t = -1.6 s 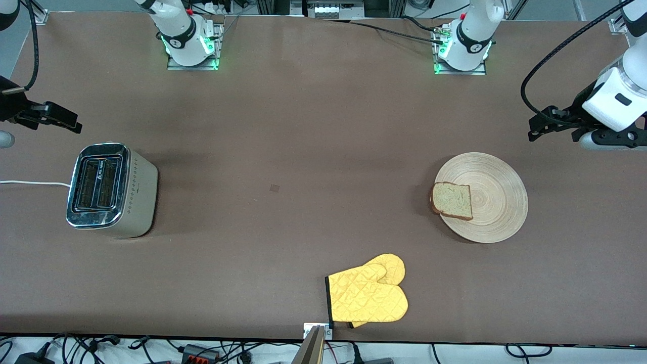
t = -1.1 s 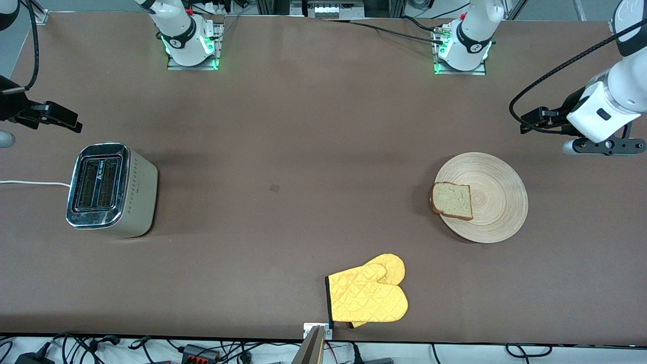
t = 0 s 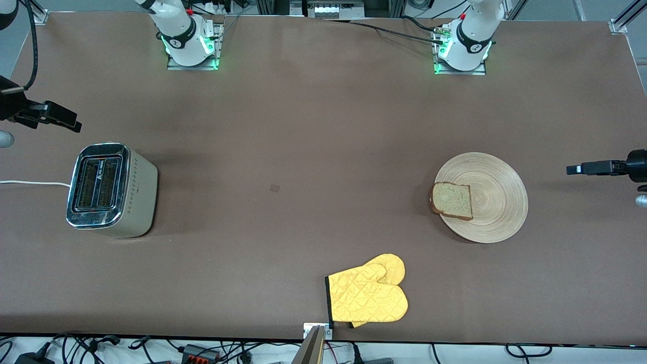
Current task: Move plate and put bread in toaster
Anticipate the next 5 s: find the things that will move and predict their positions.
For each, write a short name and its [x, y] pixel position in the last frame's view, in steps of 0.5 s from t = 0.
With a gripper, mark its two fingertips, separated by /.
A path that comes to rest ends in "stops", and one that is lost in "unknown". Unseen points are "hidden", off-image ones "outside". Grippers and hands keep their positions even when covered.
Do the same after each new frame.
round wooden plate: [480, 197] [480, 197] [480, 197] [480, 197] [479, 198] [467, 196] [423, 186] [367, 185] [310, 184] [283, 184] [284, 183]
slice of bread: [452, 200] [452, 200] [452, 200] [452, 200] [450, 203] [435, 201] [391, 184] [335, 184] [279, 185] [253, 185] [254, 185]
robot's left gripper: [568, 172]/[587, 173] [559, 181]/[562, 186] [537, 194]/[538, 199] [516, 197]/[517, 200] [515, 199]/[515, 200] [505, 198]/[505, 199] [458, 194]/[458, 196] [382, 200]/[382, 201] [331, 193]/[332, 193] [316, 186]/[317, 187] [321, 192]/[329, 198]

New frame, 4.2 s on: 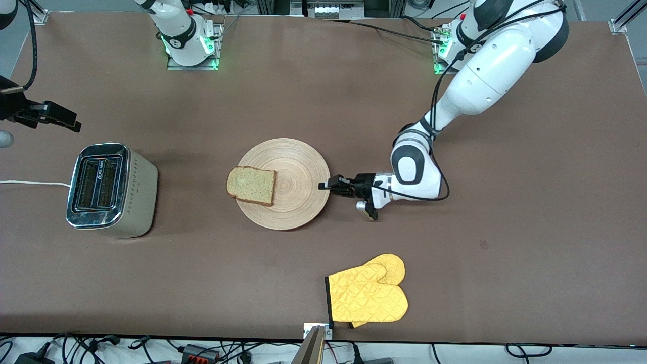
robot's left gripper: [317, 188]/[318, 189] [316, 187]/[320, 190] [337, 194]/[345, 204] [396, 190]/[401, 208] [448, 178]/[459, 200] [502, 167]/[530, 189] [540, 147]/[583, 156] [540, 142]/[582, 145] stops
robot's right gripper: [38, 125]/[77, 128] [38, 125]/[77, 128] [46, 125]/[83, 128] [68, 138]/[103, 141] [129, 159]/[158, 163] [162, 164]/[185, 171] [187, 168]/[209, 173] [208, 176]/[229, 178] [216, 179]/[236, 180] [222, 183]/[241, 183] [228, 182]/[245, 182]

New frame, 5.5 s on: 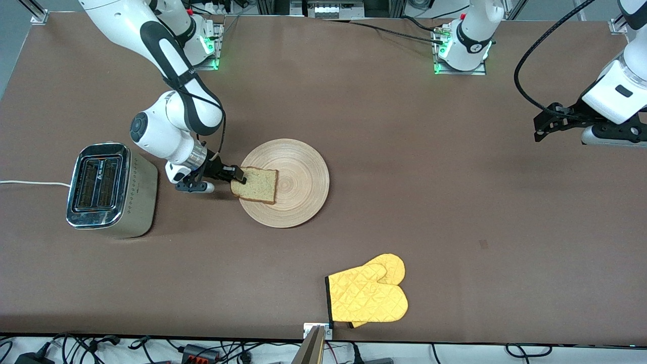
slice of bread: [255, 185] [257, 185] [255, 186] [243, 190] [213, 188] [173, 175] [128, 166] [92, 164] [86, 173] [91, 184] [97, 187]
robot's right gripper: [233, 181]/[245, 181] [236, 182]/[245, 182] [238, 183]/[240, 183] [233, 185]/[234, 185] [194, 188]/[196, 188] [155, 167]/[157, 167] [106, 166]/[109, 166] [64, 164]/[67, 164] [66, 173]/[70, 172] [71, 191]/[74, 190] [74, 194]/[83, 193]

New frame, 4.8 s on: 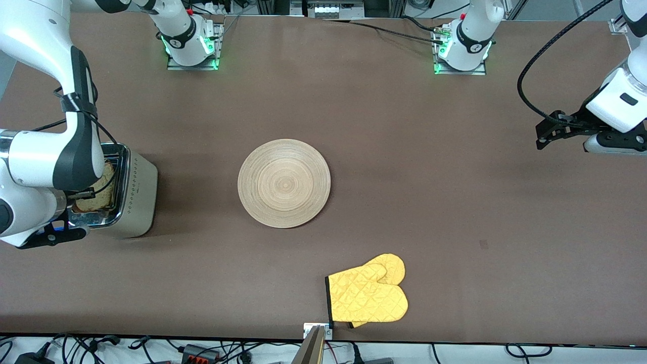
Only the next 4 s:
slice of bread: [94, 188] [101, 185] [106, 182] stops
robot's right gripper: [75, 193]/[78, 193] [69, 195]/[94, 192] [65, 192]/[104, 188] [71, 189]/[109, 184] [42, 168]/[84, 166] [32, 166]/[74, 165] [24, 154]/[64, 155] [24, 122]/[64, 124] [25, 130]/[65, 132]

